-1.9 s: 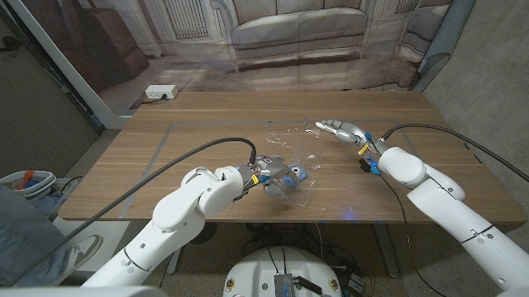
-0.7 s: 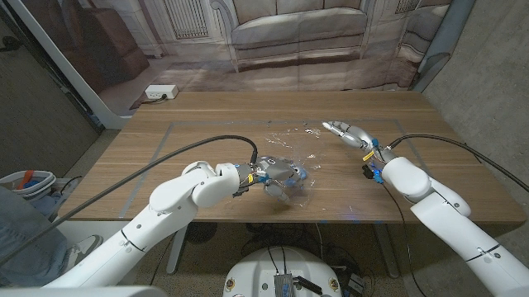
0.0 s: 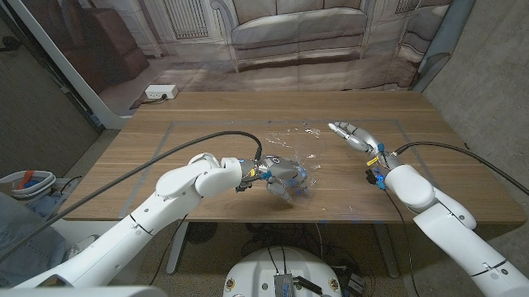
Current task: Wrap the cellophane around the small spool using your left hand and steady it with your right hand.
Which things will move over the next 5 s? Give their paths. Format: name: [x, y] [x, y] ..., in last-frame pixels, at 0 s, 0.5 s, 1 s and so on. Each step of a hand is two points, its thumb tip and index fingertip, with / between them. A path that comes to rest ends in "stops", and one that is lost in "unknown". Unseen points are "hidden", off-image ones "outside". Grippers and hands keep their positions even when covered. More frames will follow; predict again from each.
small blue camera-shaped spool: [293, 176] [294, 176] [295, 175] [295, 173] [293, 170] [291, 168] [290, 169] [288, 170] [284, 166] [280, 162] [284, 158]
clear cellophane sheet: [292, 167] [292, 166] [293, 165] [293, 163] [293, 161] [291, 158] [291, 157] [292, 156] [292, 154] [293, 152] [297, 149]
left robot hand: [293, 202]/[304, 188] [293, 203]/[304, 193] [293, 205]/[304, 198] [291, 198]/[295, 198] [288, 192]/[289, 196] [288, 182]/[292, 185] [289, 168]/[295, 169] [283, 159]/[289, 158] [275, 150]/[281, 149] [272, 143]/[277, 141] [285, 135]/[290, 133]
right robot hand: [328, 125]/[334, 123] [334, 127]/[339, 125] [340, 130]/[345, 128] [353, 134]/[358, 131] [362, 135]/[366, 132] [362, 133]/[367, 131] [359, 131]/[364, 130] [355, 131]/[361, 131] [352, 130]/[358, 132] stops

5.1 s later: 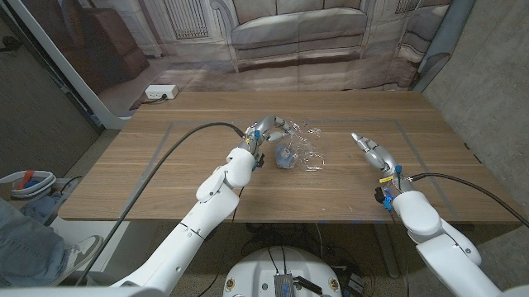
left robot hand: [288, 134]/[293, 131] [291, 143]/[296, 140] [288, 144]/[293, 143] [284, 144]/[289, 141] [285, 139]/[290, 135] [281, 133]/[283, 128] [264, 143]/[273, 130] [264, 148]/[273, 136] [266, 153]/[275, 141] [271, 155]/[279, 144] [272, 157]/[279, 146]
right robot hand: [352, 134]/[358, 136] [354, 137]/[360, 139] [355, 139]/[361, 140] [352, 137]/[359, 138] [351, 136]/[358, 137] [334, 139]/[343, 129] [308, 154]/[312, 130] [293, 168]/[300, 141] [288, 177]/[292, 149] stops

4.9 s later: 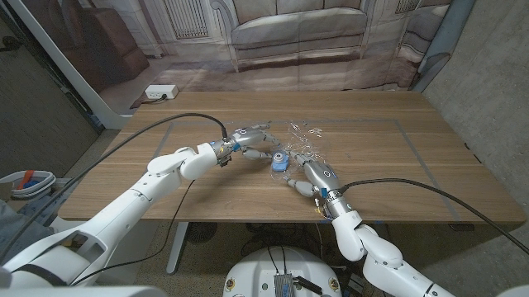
small blue camera-shaped spool: [280, 161] [281, 161] [283, 160] [286, 158] [290, 154] [293, 153] stops
left robot hand: [272, 156]/[279, 145] [271, 160]/[279, 148] [274, 157]/[282, 148] [276, 153]/[285, 146] [279, 147]/[286, 141] [279, 144]/[284, 140] [278, 142]/[282, 137] [277, 141]/[281, 135] [277, 142]/[281, 134] [279, 146]/[282, 135] [279, 155]/[284, 146]
right robot hand: [284, 178]/[289, 152] [287, 179]/[290, 153] [289, 173]/[291, 153] [293, 166]/[293, 151] [300, 158]/[298, 151] [305, 154]/[303, 159] [311, 154]/[307, 160] [316, 154]/[311, 161] [316, 151]/[315, 159] [312, 147]/[317, 154] [308, 148]/[317, 144]

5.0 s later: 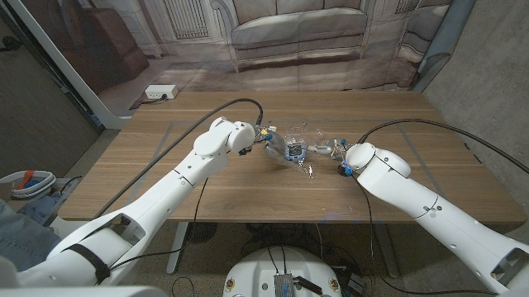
left robot hand: [279, 155]/[284, 146] [279, 151]/[283, 135] [278, 142]/[282, 126] [272, 145]/[280, 126] [272, 152]/[281, 132] [275, 158]/[286, 139] [274, 158]/[284, 140] [275, 157]/[284, 140] [279, 156]/[287, 140] [279, 149]/[285, 140] [278, 141]/[283, 135]
right robot hand: [308, 148]/[317, 144] [308, 149]/[318, 144] [301, 141]/[316, 130] [291, 152]/[300, 128] [281, 161]/[289, 133] [278, 166]/[287, 139] [284, 166]/[289, 141] [288, 166]/[290, 143] [290, 167]/[291, 144] [290, 163]/[292, 145] [294, 153]/[295, 143]

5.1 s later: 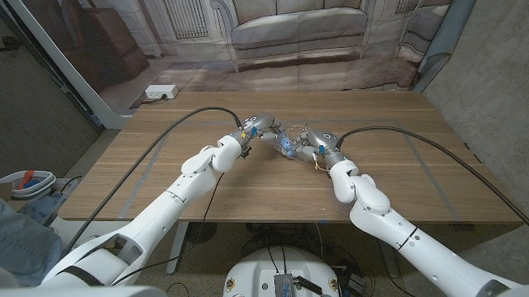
clear cellophane sheet: [291, 142] [290, 140] [290, 138] [289, 137] [282, 136] [281, 138] [283, 139] [286, 140] stops
left robot hand: [277, 139]/[283, 134] [275, 133]/[279, 130] [274, 132]/[279, 131] [274, 133]/[279, 132] [261, 131]/[259, 136] [263, 131]/[263, 135] [272, 125]/[270, 123] [283, 114]/[278, 104] [286, 104]/[280, 91] [274, 94]/[276, 86] [268, 87]/[274, 83]
right robot hand: [295, 151]/[296, 142] [303, 147]/[304, 143] [307, 141]/[306, 143] [312, 134]/[307, 142] [315, 135]/[310, 143] [317, 133]/[314, 140] [316, 127]/[316, 131] [313, 120]/[317, 120] [315, 114]/[322, 109] [326, 110]/[331, 97] [332, 107]/[336, 91]

